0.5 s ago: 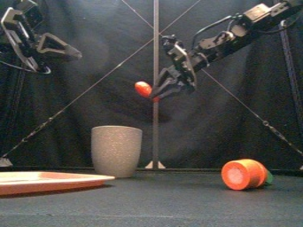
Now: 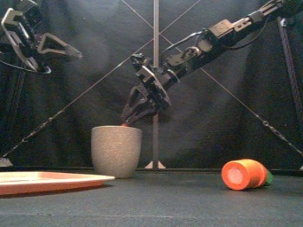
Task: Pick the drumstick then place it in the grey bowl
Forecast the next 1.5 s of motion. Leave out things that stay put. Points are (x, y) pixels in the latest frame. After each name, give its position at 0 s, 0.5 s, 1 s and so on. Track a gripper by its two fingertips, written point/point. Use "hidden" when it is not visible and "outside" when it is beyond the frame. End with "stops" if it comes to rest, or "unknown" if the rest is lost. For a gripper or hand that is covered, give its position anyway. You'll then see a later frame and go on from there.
left gripper: (81, 55)/(80, 58) (80, 58)/(79, 61) (80, 58)/(79, 61) (80, 65)/(79, 67)
right gripper: (123, 120)/(126, 124) (129, 103)/(134, 108) (166, 77)/(168, 83) (188, 76)/(188, 83)

